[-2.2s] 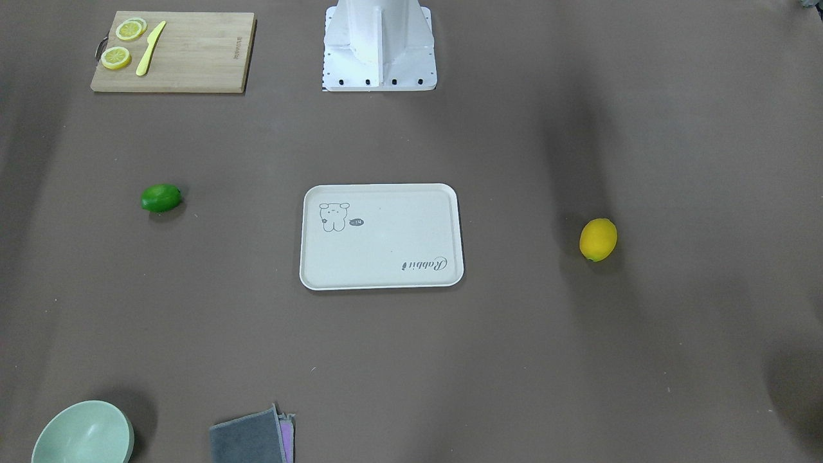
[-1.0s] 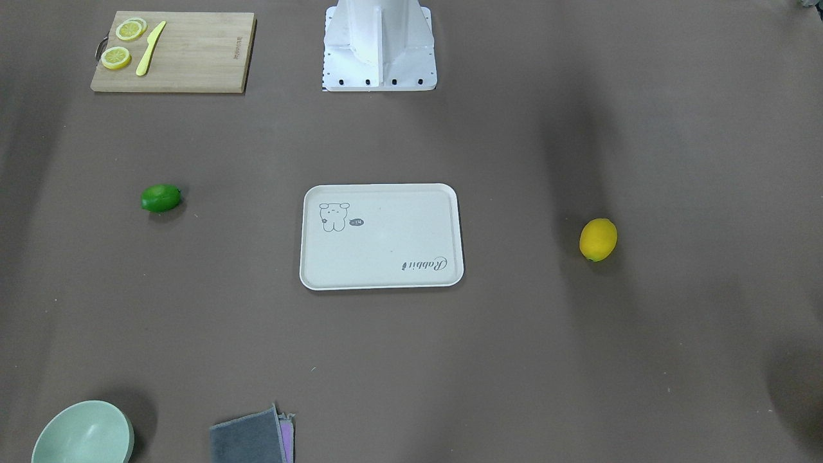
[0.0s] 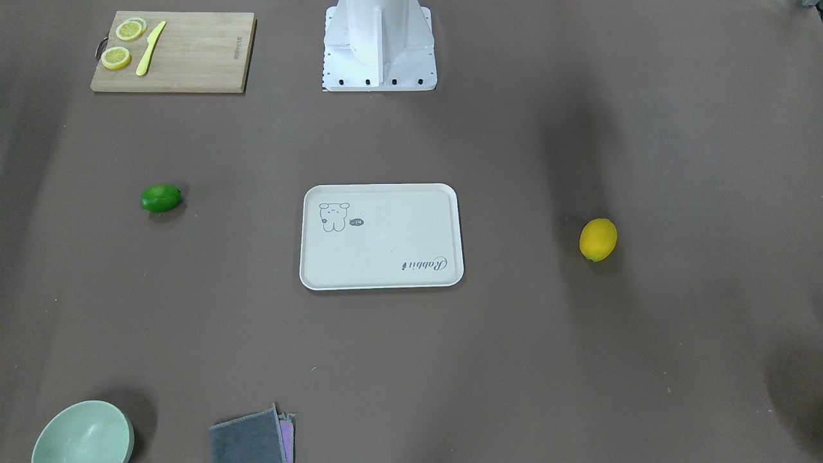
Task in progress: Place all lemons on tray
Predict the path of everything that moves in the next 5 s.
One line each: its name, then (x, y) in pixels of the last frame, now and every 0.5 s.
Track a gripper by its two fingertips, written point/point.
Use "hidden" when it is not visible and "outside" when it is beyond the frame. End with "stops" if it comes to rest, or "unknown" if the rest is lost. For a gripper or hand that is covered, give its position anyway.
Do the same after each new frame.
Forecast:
robot's left gripper: outside outside outside outside outside outside outside/(795, 224) (807, 257)/(757, 247) (784, 272)/(734, 260) (765, 282)/(714, 268) (707, 282)/(658, 266)
robot's right gripper: outside outside outside outside outside outside outside (28, 210)/outside (91, 216)/(54, 202) (145, 204)/(109, 188) (158, 204)/(122, 187)

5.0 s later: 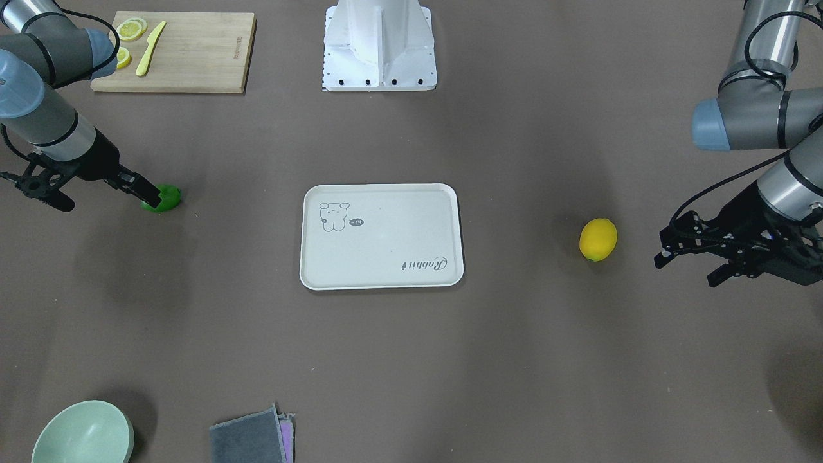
green lime: (161, 198) (161, 198) (161, 200) (177, 202) (210, 205) (241, 207) (253, 204) (264, 202) (268, 202) (282, 209) (296, 216)
yellow lemon: (598, 239) (598, 239) (598, 239) (598, 239) (598, 239) (598, 239) (598, 239) (598, 240) (600, 244) (574, 241) (549, 237)
robot's left gripper: (710, 282)/(660, 266) (698, 284)/(648, 266) (696, 285)/(647, 266) (686, 283)/(638, 264) (670, 275)/(624, 258) (652, 266)/(608, 251) (635, 259)/(592, 242) (623, 256)/(582, 239) (615, 255)/(579, 239) (599, 248)/(572, 235) (563, 247)/(535, 235)
robot's right gripper: (157, 204)/(122, 187) (173, 202)/(138, 184) (183, 202)/(150, 187) (191, 205)/(169, 196) (229, 208)/(206, 202) (264, 204)/(238, 203) (277, 199)/(249, 202) (286, 196)/(258, 201) (290, 195)/(262, 201) (300, 192)/(272, 199) (314, 207)/(286, 214)

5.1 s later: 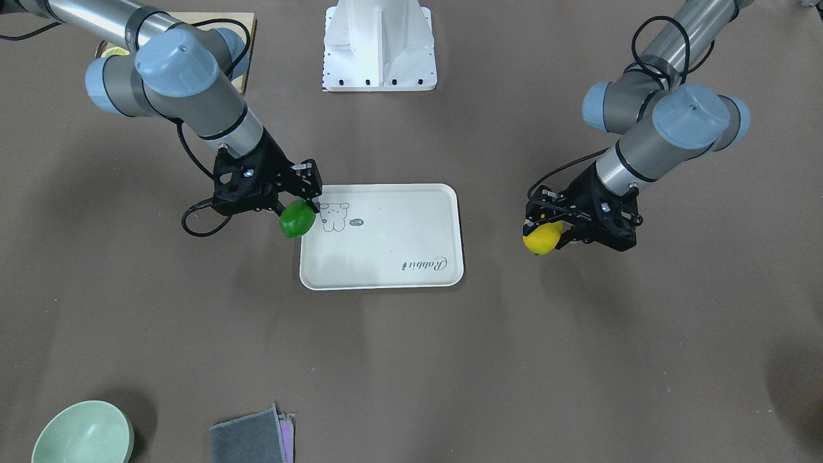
green lime: (298, 217) (313, 228) (324, 236) (328, 239) stops
yellow lemon: (544, 237) (510, 227) (476, 220) (443, 217) (418, 219) (414, 226) (430, 230) stops
robot's left gripper: (554, 246)/(526, 234) (514, 235)/(486, 224) (485, 227)/(456, 216) (459, 224)/(430, 214) (424, 227)/(395, 219) (421, 235)/(392, 229) (436, 241)/(396, 233) (469, 245)/(424, 232) (542, 237)/(496, 219) (671, 221)/(624, 206) outside/(781, 189)
robot's right gripper: (318, 212)/(289, 219) (337, 231)/(309, 237) (343, 231)/(316, 237) (354, 231)/(315, 239) (339, 235)/(293, 245) (314, 234)/(267, 247) (312, 234)/(264, 247) (271, 233)/(222, 250) (176, 228)/(125, 251) (65, 235)/(10, 255) outside

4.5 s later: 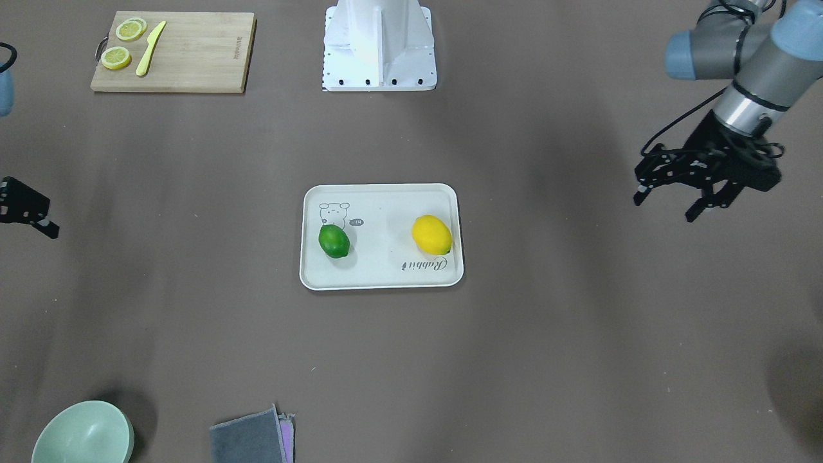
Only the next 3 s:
robot's left gripper: (683, 220)/(636, 205) outside/(794, 187) outside outside outside stops
robot's right gripper: (55, 235)/outside outside outside outside outside stops

